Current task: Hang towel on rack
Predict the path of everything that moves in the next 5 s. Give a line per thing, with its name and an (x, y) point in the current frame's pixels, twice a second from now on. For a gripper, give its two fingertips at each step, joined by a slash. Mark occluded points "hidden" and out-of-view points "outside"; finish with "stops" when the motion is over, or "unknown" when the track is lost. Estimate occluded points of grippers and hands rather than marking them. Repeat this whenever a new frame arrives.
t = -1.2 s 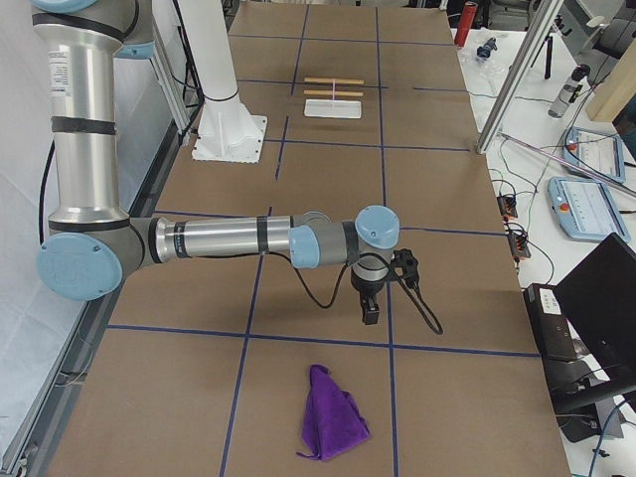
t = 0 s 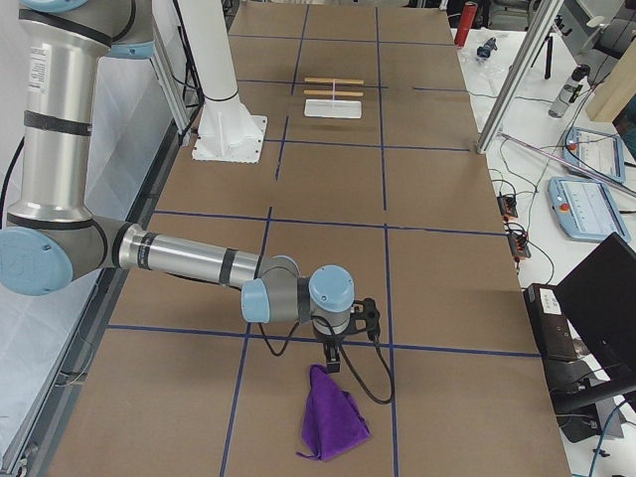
purple towel: (332, 417) (332, 417) (332, 417) (332, 417) (336, 416) (341, 414) (345, 398) (347, 310) (350, 223) (351, 143) (346, 124)
robot's left gripper: outside/(353, 4) outside/(352, 5) outside/(352, 5) outside/(352, 5) outside/(352, 5) outside/(353, 5) outside/(353, 5) outside/(354, 4) outside/(359, 5) (372, 14)/(369, 18) (367, 33)/(373, 32)
robot's right gripper: (328, 329)/(332, 364) (333, 375)/(339, 411) (352, 407)/(356, 444) (338, 418)/(339, 455) (333, 420)/(335, 453) (332, 432)/(333, 442) (355, 414)/(355, 416) (364, 339)/(364, 341) (354, 223)/(354, 224) (347, 129)/(346, 130) (338, 93)/(338, 94)

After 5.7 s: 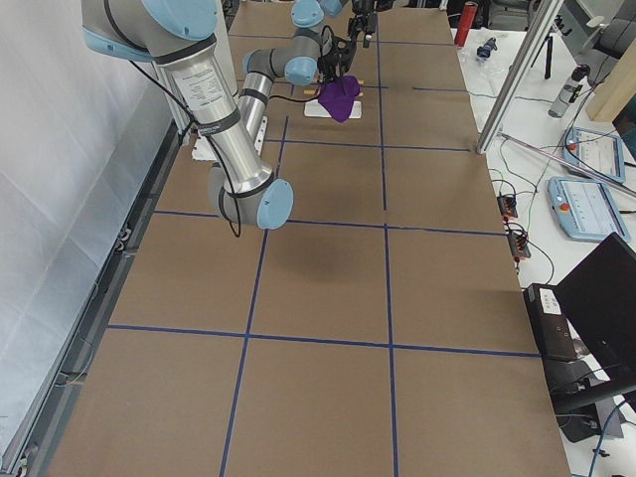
purple towel: (339, 97) (341, 93) (344, 88) (347, 83) (347, 84) (346, 83) (345, 82) (345, 80) (346, 80) (347, 80) (346, 86)
robot's left gripper: (352, 52)/(364, 50) (342, 67)/(357, 67) (338, 78)/(353, 78) (340, 81)/(354, 82) (341, 82)/(355, 83) (343, 85)/(357, 87) (346, 88)/(355, 89) (345, 86)/(353, 87) (343, 85)/(353, 87) (342, 86)/(350, 88) (344, 86)/(345, 86)
robot's right gripper: (333, 80)/(333, 81) (335, 73)/(334, 74) (340, 67)/(340, 68) stops

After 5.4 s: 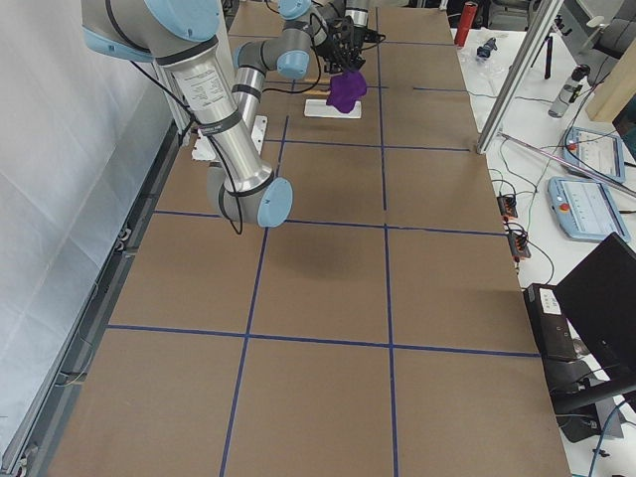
robot's left gripper: (345, 86)/(345, 86) (350, 84)/(351, 84) (346, 78)/(346, 78) (339, 70)/(339, 71) (337, 63)/(338, 63) (339, 60)/(339, 60) (341, 63)/(341, 63) (341, 64)/(343, 66) (345, 51)/(352, 59) (365, 21)/(366, 30) outside/(368, 0)
robot's right gripper: (341, 61)/(341, 71) (338, 59)/(337, 85) (341, 66)/(339, 92) (343, 79)/(340, 104) (346, 90)/(342, 114) (347, 93)/(343, 117) (347, 112)/(342, 135) (349, 124)/(343, 147) (355, 140)/(349, 163) (367, 193)/(365, 218) (370, 257)/(376, 287)

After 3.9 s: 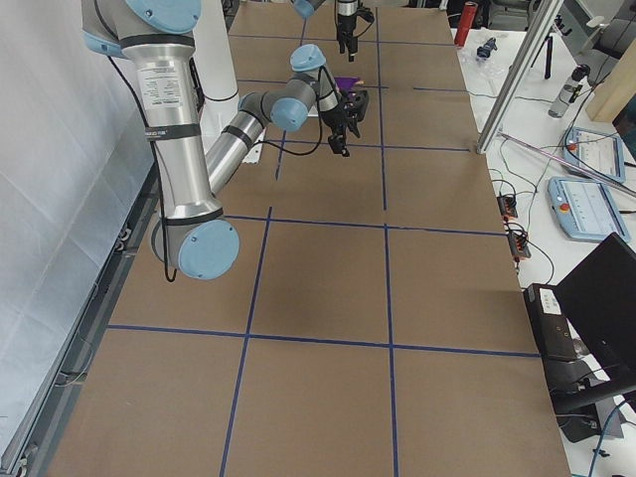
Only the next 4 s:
robot's left gripper: (341, 56)/(349, 63) (362, 28)/(364, 37) outside/(368, 7) outside outside outside outside stops
robot's right gripper: (353, 134)/(347, 156) (364, 179)/(361, 203) (372, 245)/(377, 274) (352, 276)/(357, 310) (341, 283)/(345, 317) (337, 287)/(339, 322) stops

